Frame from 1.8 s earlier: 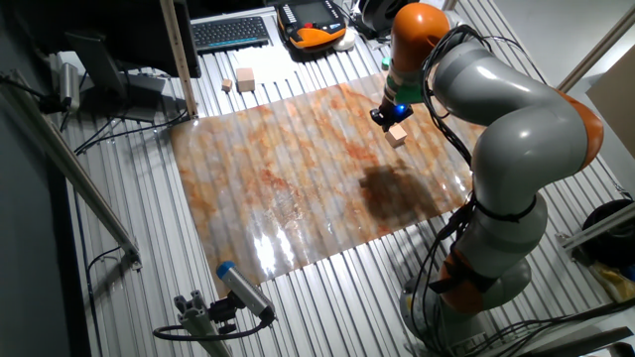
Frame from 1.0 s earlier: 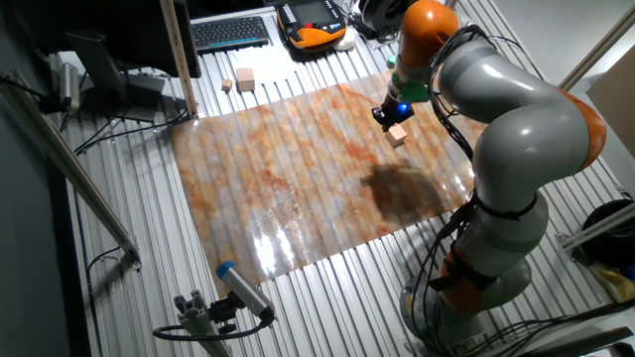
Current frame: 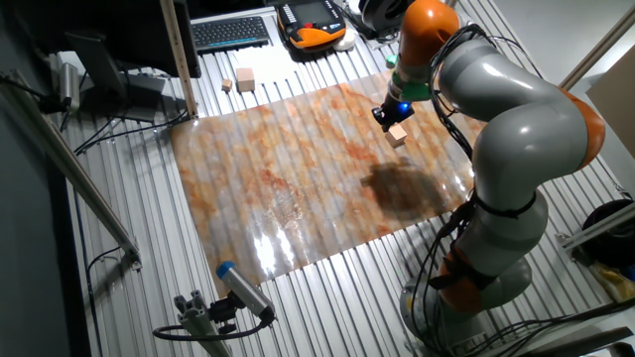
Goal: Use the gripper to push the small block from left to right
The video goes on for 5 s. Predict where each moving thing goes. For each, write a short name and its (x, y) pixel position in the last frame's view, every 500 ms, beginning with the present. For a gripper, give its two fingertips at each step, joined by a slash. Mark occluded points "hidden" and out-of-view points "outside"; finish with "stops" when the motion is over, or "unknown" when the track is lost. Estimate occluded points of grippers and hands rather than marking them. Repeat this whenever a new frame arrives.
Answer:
gripper: (383, 129)/(383, 129) (383, 129)/(383, 129) (384, 129)/(384, 129) (390, 123)/(390, 123) (402, 115)/(402, 115) (415, 112)/(415, 112) (423, 110)/(423, 110) (423, 110)/(423, 110) (431, 112)/(431, 112) (443, 112)/(443, 112) (431, 109)/(431, 109)

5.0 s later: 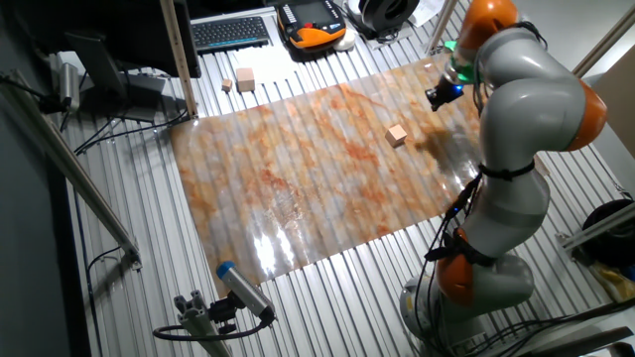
gripper: (433, 109)/(433, 109) (423, 109)/(423, 109) (423, 109)/(423, 109) (423, 109)/(423, 109) (423, 109)/(423, 109) (423, 109)/(423, 109) (424, 110)/(424, 110) (416, 109)/(416, 109) (409, 113)/(409, 113) (405, 119)/(405, 119) (404, 123)/(404, 123)

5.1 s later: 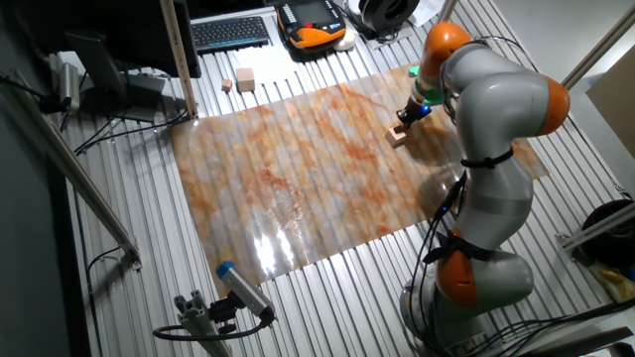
small wooden block: (396, 136) (396, 136) (394, 137) (391, 137) (388, 138) (383, 140) (377, 142) (374, 143) (369, 145) (365, 146) (359, 147)
gripper: (404, 125)/(404, 125) (402, 129)/(402, 129) (399, 132)/(399, 132) (395, 132)/(395, 132) (392, 132)/(392, 132) (388, 133)/(388, 133) (383, 134)/(383, 134) (379, 138)/(379, 138) (375, 139)/(375, 139) (370, 139)/(370, 139) (366, 141)/(366, 141)

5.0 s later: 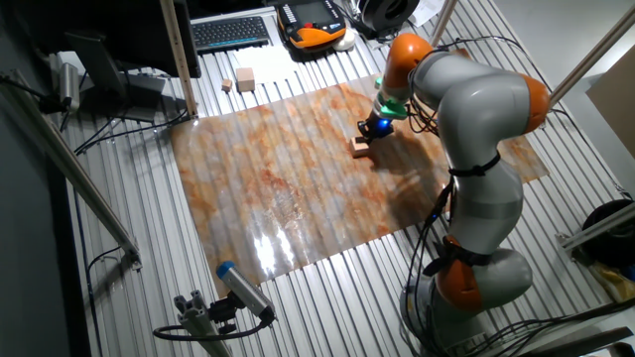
small wooden block: (359, 147) (353, 148) (348, 149) (343, 149) (338, 150) stops
gripper: (366, 141)/(366, 141) (360, 142)/(360, 142) (354, 144)/(354, 144) (350, 145)/(350, 145) (346, 147)/(346, 147) (344, 148)/(344, 148) (343, 148)/(343, 148) (344, 147)/(344, 147) (349, 141)/(349, 141) (362, 123)/(362, 123) (377, 111)/(377, 111)

